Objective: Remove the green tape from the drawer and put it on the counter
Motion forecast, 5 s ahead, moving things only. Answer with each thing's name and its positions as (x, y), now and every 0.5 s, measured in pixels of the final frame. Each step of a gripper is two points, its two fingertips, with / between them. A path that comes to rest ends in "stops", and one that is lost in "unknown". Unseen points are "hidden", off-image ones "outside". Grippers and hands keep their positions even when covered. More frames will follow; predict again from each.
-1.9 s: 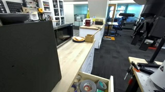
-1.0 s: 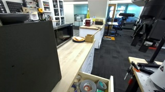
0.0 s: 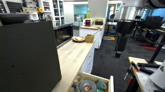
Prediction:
black two-finger gripper: (116, 51)/(118, 57) (109, 54)/(108, 60) (108, 55)/(107, 60) (104, 55)/(103, 60) (99, 57)/(99, 62) (97, 60)/(97, 65) (95, 63)/(96, 68) (96, 64)/(97, 69) (95, 74)/(96, 81) (94, 89)/(96, 91) (94, 91)/(97, 91)

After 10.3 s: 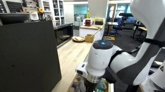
green tape roll: hidden (88, 87) (89, 75) (89, 67) (87, 62) (83, 63) (79, 65) (73, 63) (71, 62) (73, 63) (75, 64)
black two-finger gripper: (88, 91)/(89, 91) (89, 81)/(89, 83) (90, 69)/(91, 70) (89, 62)/(89, 63) (87, 58)/(87, 59) (84, 59)/(84, 60) (80, 61)/(80, 62) (75, 59)/(75, 60) (71, 57)/(71, 59) (72, 55)/(70, 59) (72, 53)/(69, 59)

